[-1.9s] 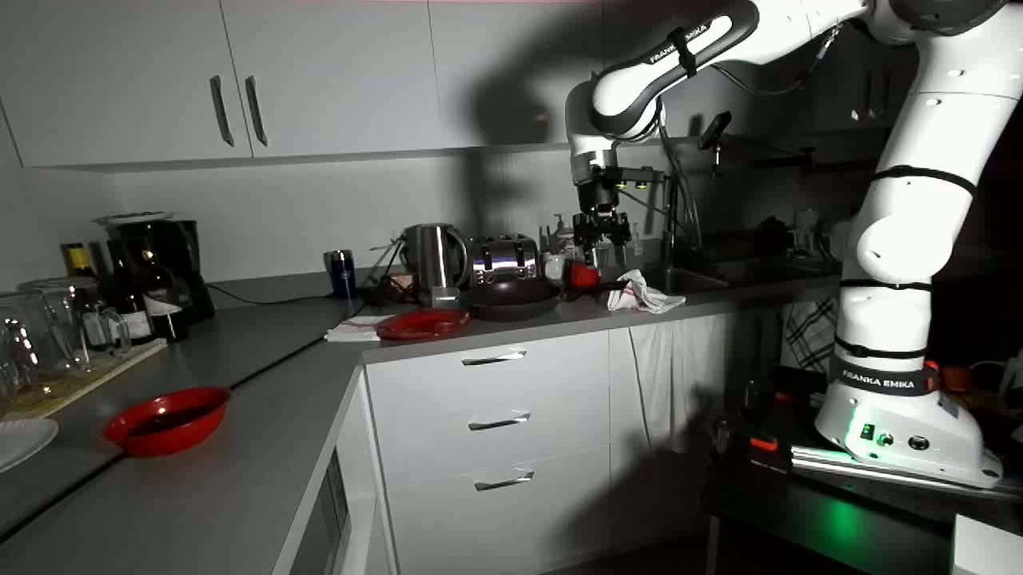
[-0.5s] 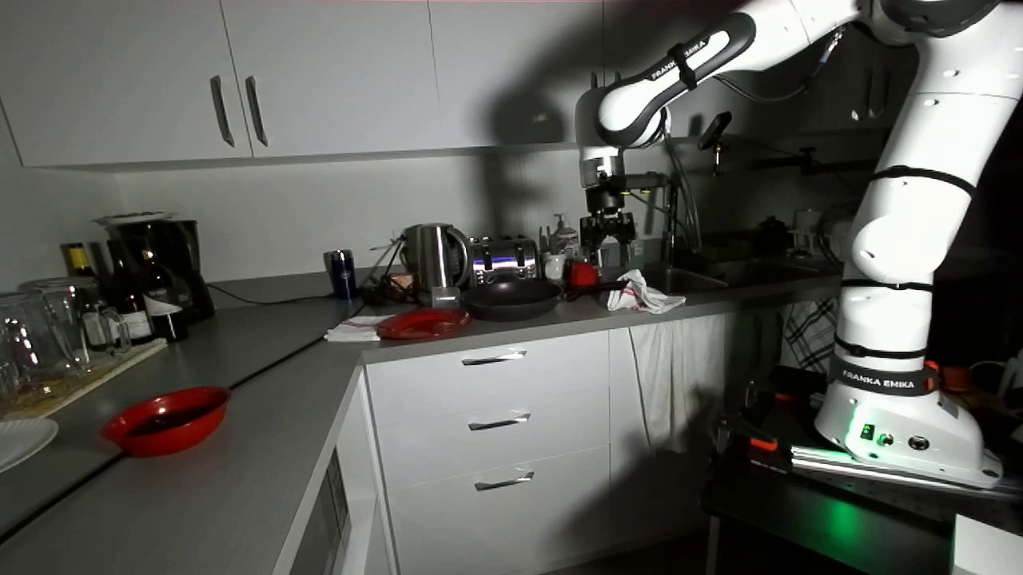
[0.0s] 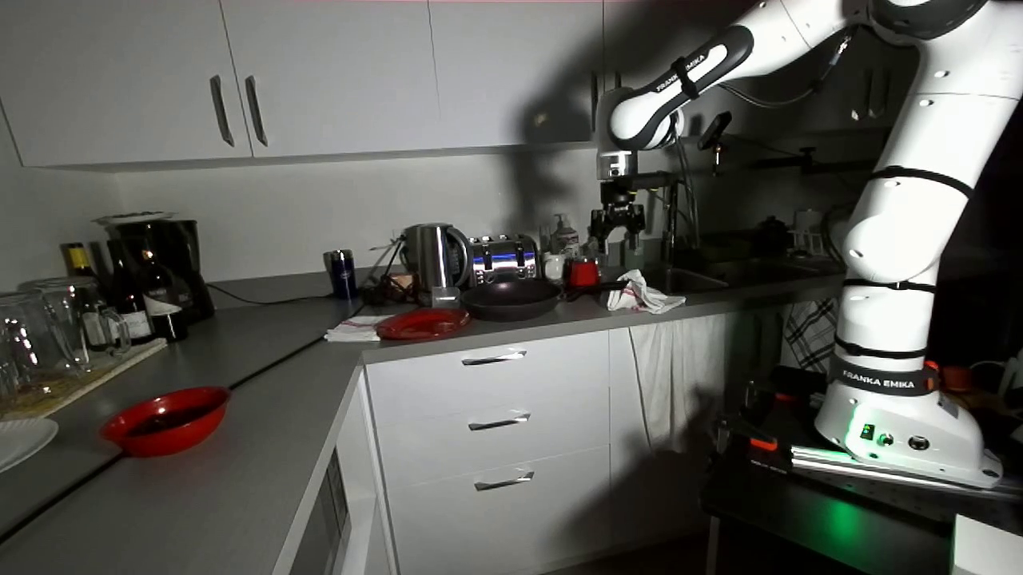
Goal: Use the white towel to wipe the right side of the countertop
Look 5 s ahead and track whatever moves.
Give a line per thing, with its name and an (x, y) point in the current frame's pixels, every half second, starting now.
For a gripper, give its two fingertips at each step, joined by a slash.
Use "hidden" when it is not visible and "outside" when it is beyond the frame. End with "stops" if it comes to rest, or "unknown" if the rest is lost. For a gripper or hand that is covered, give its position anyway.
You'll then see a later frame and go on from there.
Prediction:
gripper: (631, 248)/(604, 254) (642, 237)/(616, 243) (652, 234)/(628, 243) (654, 227)/(634, 238) (654, 241)/(630, 246) (659, 253)/(631, 251) (655, 260)/(627, 250) (642, 257)/(616, 242) (653, 266)/(627, 252) (664, 275)/(638, 263) (666, 292)/(639, 282)

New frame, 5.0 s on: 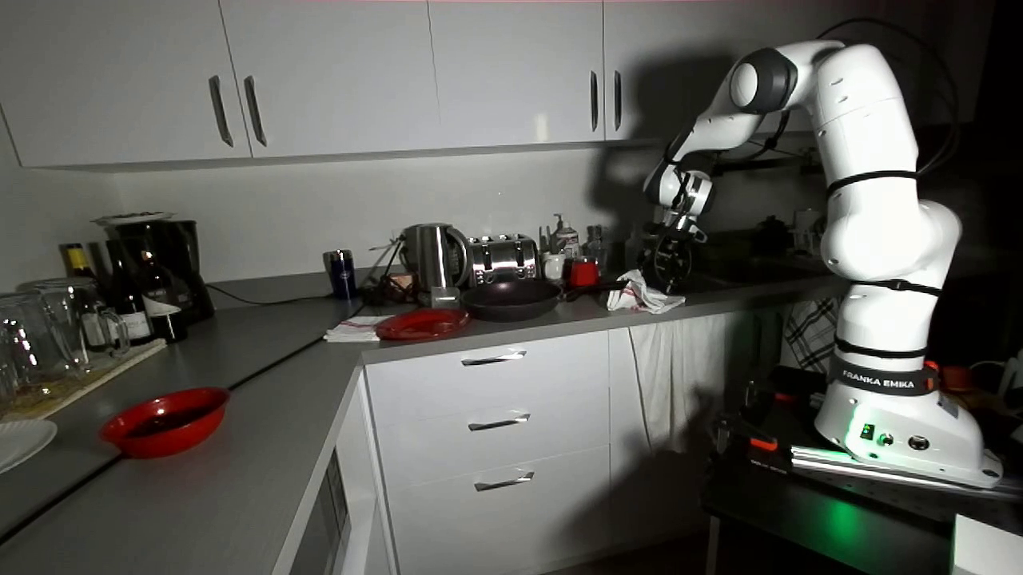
white towel with red stripes: (643, 294) (643, 294) (643, 294) (643, 295) (643, 295) (643, 295) (646, 296) (656, 297) (684, 293) (711, 292) (708, 292)
gripper: (666, 292)/(639, 282) (664, 299)/(643, 292) (652, 285)/(647, 282) (651, 291)/(633, 283) (658, 294)/(631, 284) (655, 298)/(638, 292) (652, 300)/(648, 299) (662, 301)/(659, 300) (692, 296)/(689, 296) (720, 294)/(717, 293) (715, 294)/(712, 293)

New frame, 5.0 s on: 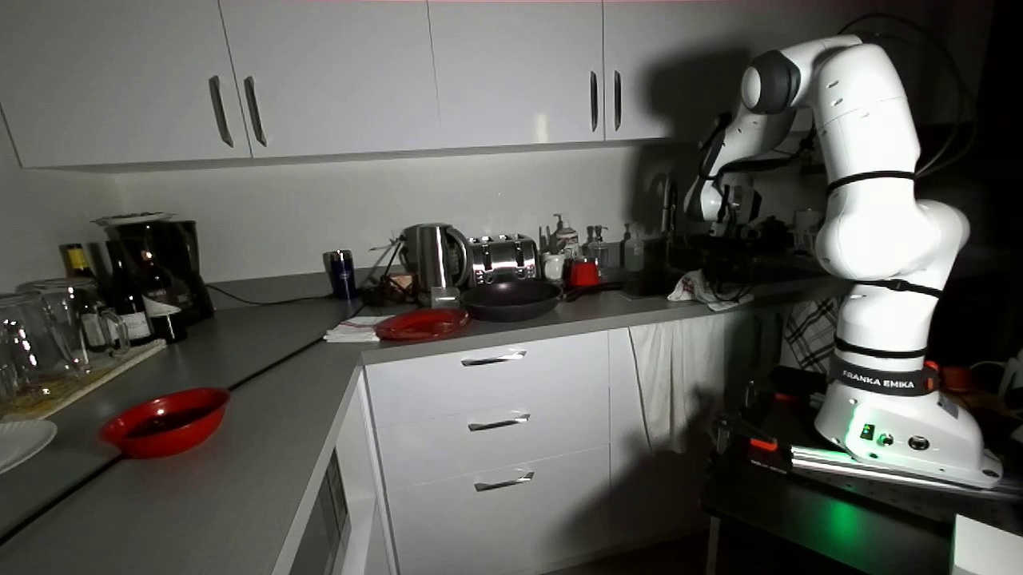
white towel with red stripes: (708, 292) (675, 294) (666, 295) (665, 296) (667, 298) (673, 300) (680, 300) (682, 299) (683, 300) (681, 305) (674, 308)
gripper: (715, 294)/(712, 293) (680, 291)/(677, 290) (664, 282)/(661, 281) (660, 278)/(657, 278) (662, 279)/(659, 279) (672, 282)/(668, 282) (677, 279)/(674, 279) (679, 276)/(676, 276) (680, 272)/(677, 273) (672, 286)/(670, 287) (663, 294)/(661, 295)

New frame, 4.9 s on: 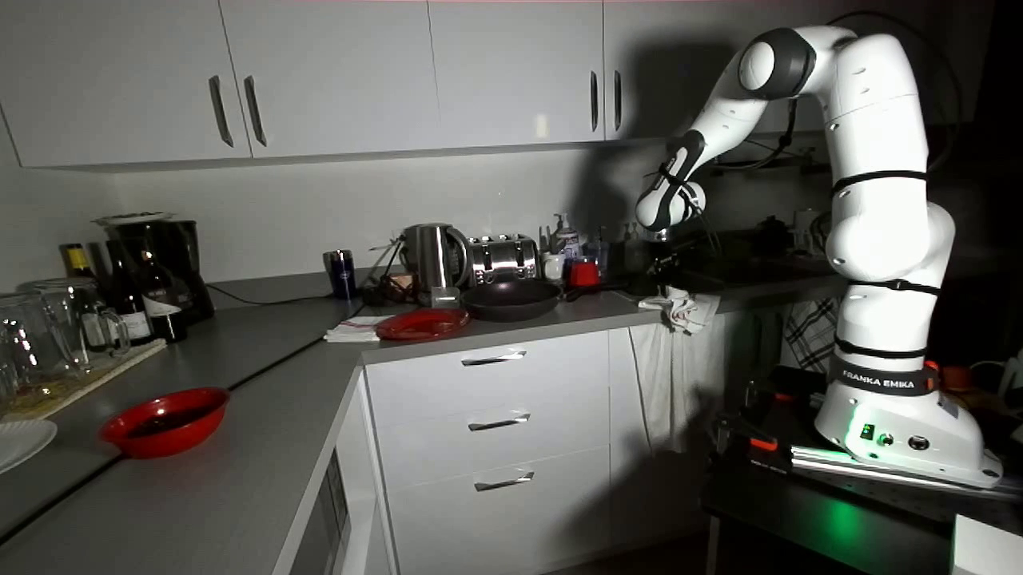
white towel with red stripes: (679, 308) (660, 308) (649, 304) (641, 300) (668, 297) (679, 297) (687, 296) (695, 296) (699, 297) stops
gripper: (667, 294)/(664, 295) (647, 292)/(645, 293) (627, 281)/(626, 282) (632, 279)/(630, 280) (661, 278)/(659, 279) (695, 275)/(692, 275) (703, 271)/(700, 271) (692, 279)/(689, 279) (695, 294)/(692, 294) (702, 294)/(699, 294) (722, 293)/(719, 293)

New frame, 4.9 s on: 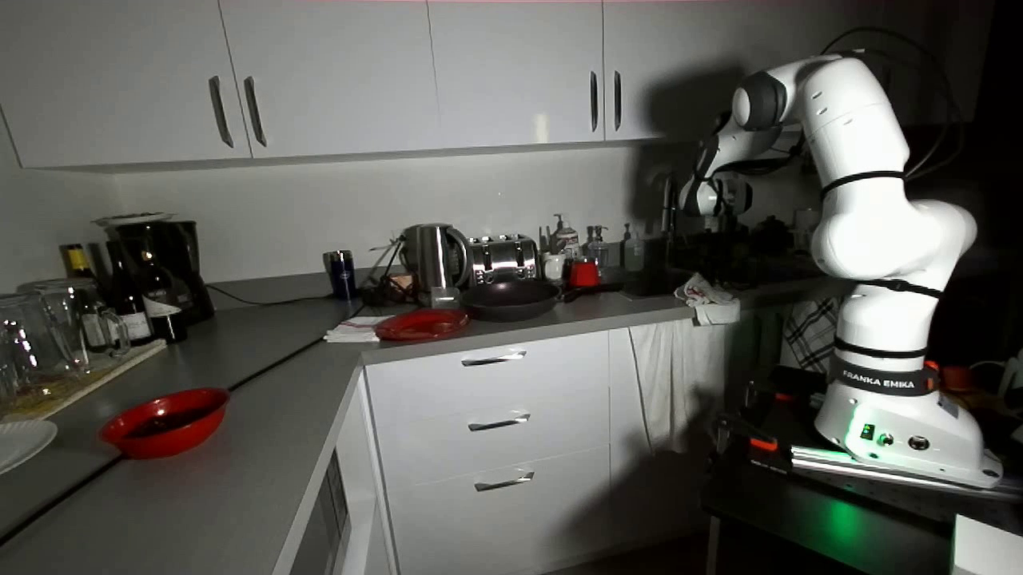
white towel with red stripes: (706, 299) (702, 298) (697, 297) (674, 296) (663, 297) (660, 297) (655, 296) (641, 291) (627, 285) (615, 282) (611, 285)
gripper: (718, 293)/(715, 293) (723, 293)/(719, 292) (702, 291)/(699, 291) (672, 279)/(669, 278) (656, 273)/(653, 272) (653, 271)/(650, 271) (649, 269)/(646, 269) (634, 264)/(631, 264) (618, 255)/(615, 255) (609, 256)/(606, 256) (601, 258)/(598, 258)

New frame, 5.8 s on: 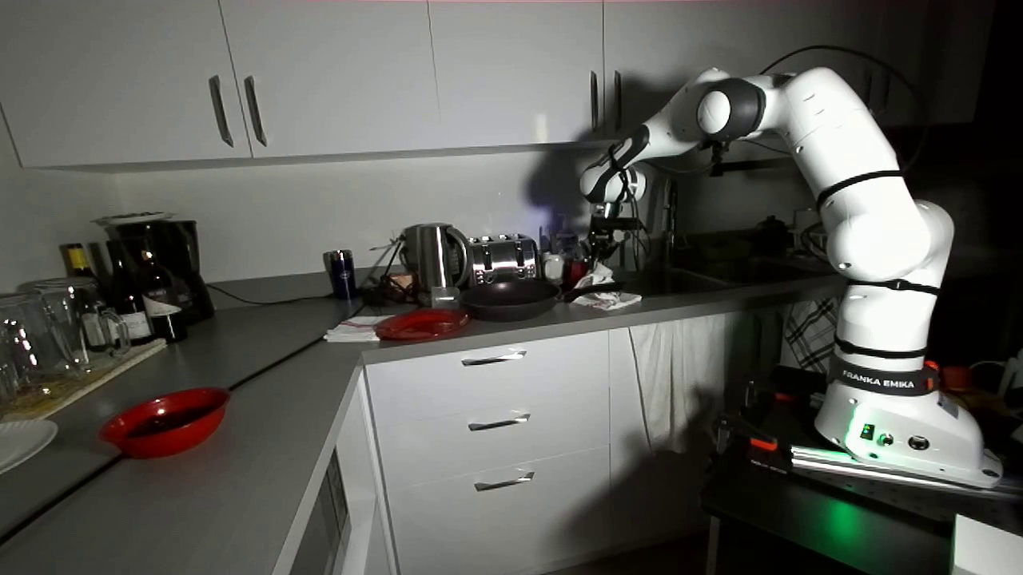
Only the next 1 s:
gripper: (597, 269)/(592, 269) (602, 264)/(584, 265) (604, 249)/(580, 249)

